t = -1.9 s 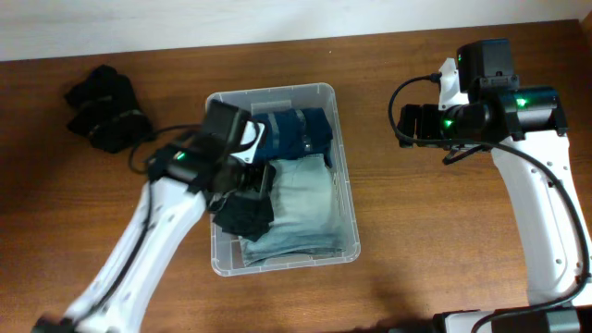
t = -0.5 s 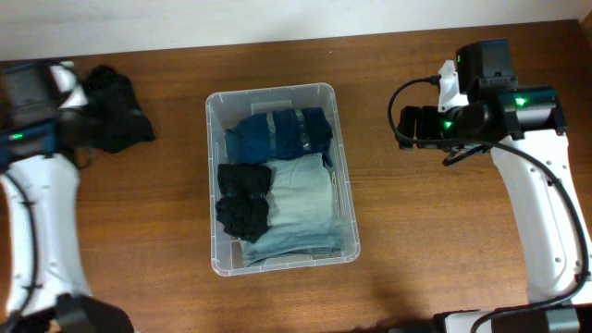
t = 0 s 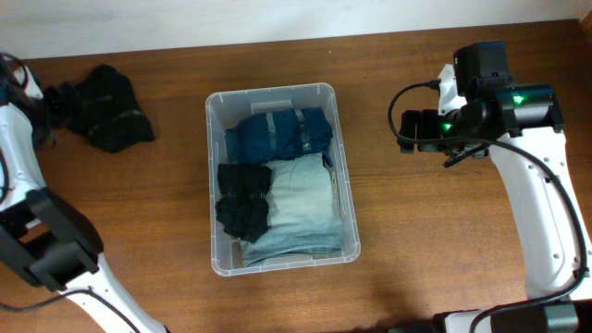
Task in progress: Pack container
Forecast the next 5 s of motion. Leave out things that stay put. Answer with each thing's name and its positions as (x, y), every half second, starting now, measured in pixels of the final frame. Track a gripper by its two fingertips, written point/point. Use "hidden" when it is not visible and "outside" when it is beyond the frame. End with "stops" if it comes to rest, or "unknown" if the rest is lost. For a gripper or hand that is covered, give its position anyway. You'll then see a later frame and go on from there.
large black taped garment bundle: (109, 110) (109, 110) (118, 107) (140, 119) (189, 114) (275, 161) (289, 186) (294, 202) (284, 202) (275, 201) (275, 200)
left gripper: (67, 85)/(74, 111) (81, 98)/(94, 126) (87, 105)/(95, 130) (106, 100)/(111, 122) (171, 85)/(171, 111) (278, 119)/(273, 146) (294, 151)/(300, 171) (300, 166)/(313, 181) (292, 156)/(308, 170) (270, 143)/(289, 158) (197, 118)/(216, 142)
right gripper: (402, 151)/(405, 113) (402, 152)/(405, 114) (402, 152)/(405, 114) (406, 152)/(408, 114) (414, 150)/(418, 112) (415, 150)/(418, 112) (415, 150)/(419, 113) (415, 151)/(419, 113) (415, 151)/(419, 113) (411, 147)/(414, 109) (389, 129)/(390, 91)

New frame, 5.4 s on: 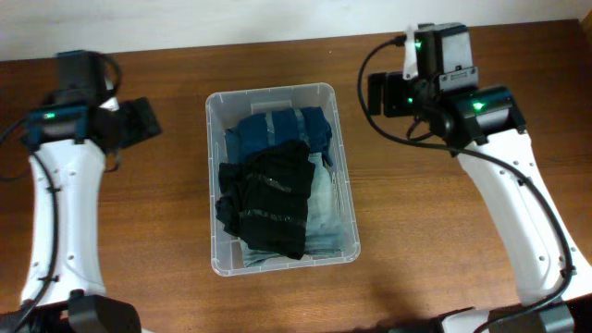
left gripper: (139, 98)/(157, 130) (130, 147)/(161, 171) (122, 196)/(166, 212) (120, 205)/(166, 220) (120, 205)/(166, 220) (124, 205)/(170, 221) (133, 205)/(178, 222) (154, 231)/(188, 251) (158, 239)/(188, 249) (146, 224)/(194, 226) (141, 216)/(197, 216)
right gripper: (371, 114)/(371, 76) (392, 160)/(413, 125) (414, 205)/(454, 173) (414, 202)/(466, 187) (407, 193)/(463, 190) stops

